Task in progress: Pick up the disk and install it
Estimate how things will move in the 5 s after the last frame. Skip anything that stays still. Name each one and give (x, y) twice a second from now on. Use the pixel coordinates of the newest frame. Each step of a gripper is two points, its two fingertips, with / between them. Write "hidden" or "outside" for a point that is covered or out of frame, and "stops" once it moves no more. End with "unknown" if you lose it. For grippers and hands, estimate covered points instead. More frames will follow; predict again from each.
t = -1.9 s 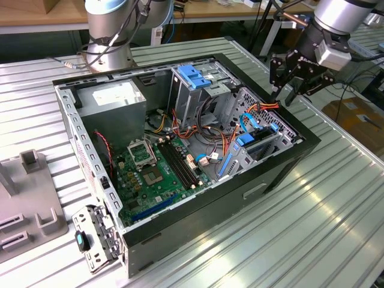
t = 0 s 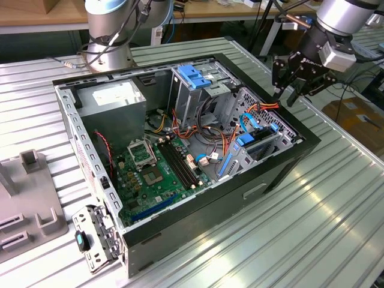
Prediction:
gripper: (276, 98)/(290, 101) (277, 100)/(291, 103) (277, 100)/(291, 104) (279, 101)/(289, 103) (282, 102)/(285, 103) (282, 102)/(285, 103) (282, 102)/(285, 103) (282, 102)/(285, 103) (282, 102)/(285, 103) (282, 102)/(285, 103) (285, 98)/(288, 98)

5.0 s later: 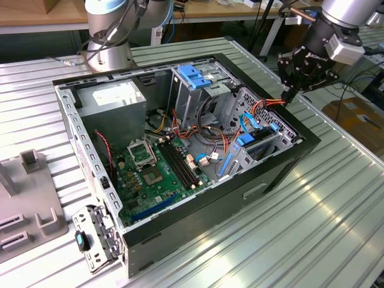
multicolored SATA power cable: (266, 104) (267, 100) (268, 98) stops
gripper: (285, 98)/(288, 98) (287, 94)/(290, 94) (290, 90)/(293, 90) stops

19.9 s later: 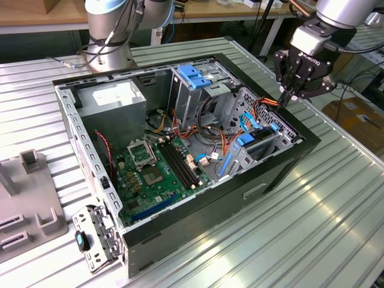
gripper: (284, 101)/(286, 103) (283, 101)/(286, 103) (283, 101)/(286, 103) (282, 102)/(284, 104) (279, 103)/(282, 105) (278, 104)/(281, 106) stops

